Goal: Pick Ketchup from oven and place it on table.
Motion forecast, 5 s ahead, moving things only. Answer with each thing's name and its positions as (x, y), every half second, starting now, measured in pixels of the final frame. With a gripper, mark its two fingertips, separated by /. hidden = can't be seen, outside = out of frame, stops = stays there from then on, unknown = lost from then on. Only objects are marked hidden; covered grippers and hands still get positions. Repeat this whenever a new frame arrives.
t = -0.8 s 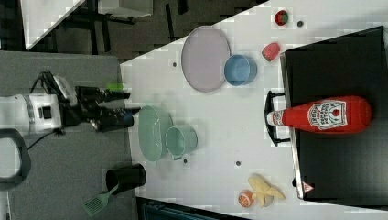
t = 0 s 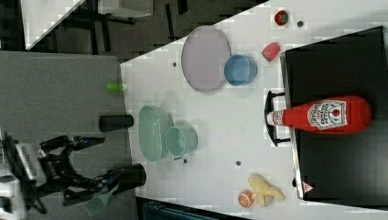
red ketchup bottle: (324, 115) (324, 115) (324, 115) (324, 115) (324, 115) (309, 108) (294, 101) (278, 94) (225, 102) (170, 110) (173, 117)
black robot gripper: (105, 140)/(124, 171) (184, 109)/(202, 148) (228, 105)/(241, 144) (272, 101)/(279, 140) (316, 97)/(318, 136) (301, 91)/(304, 130) (286, 84)/(291, 124) (271, 78)/(277, 118) (219, 89)/(228, 120) (165, 102)/(177, 122) (168, 112)/(181, 128)

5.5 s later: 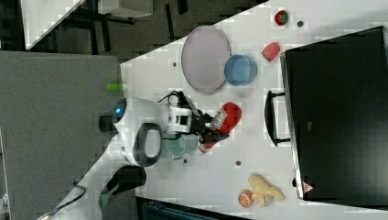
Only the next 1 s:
red ketchup bottle: (222, 125) (230, 128) (239, 131)
black robot gripper: (217, 120)/(229, 136) (191, 108)/(205, 126) (166, 96)/(181, 116)

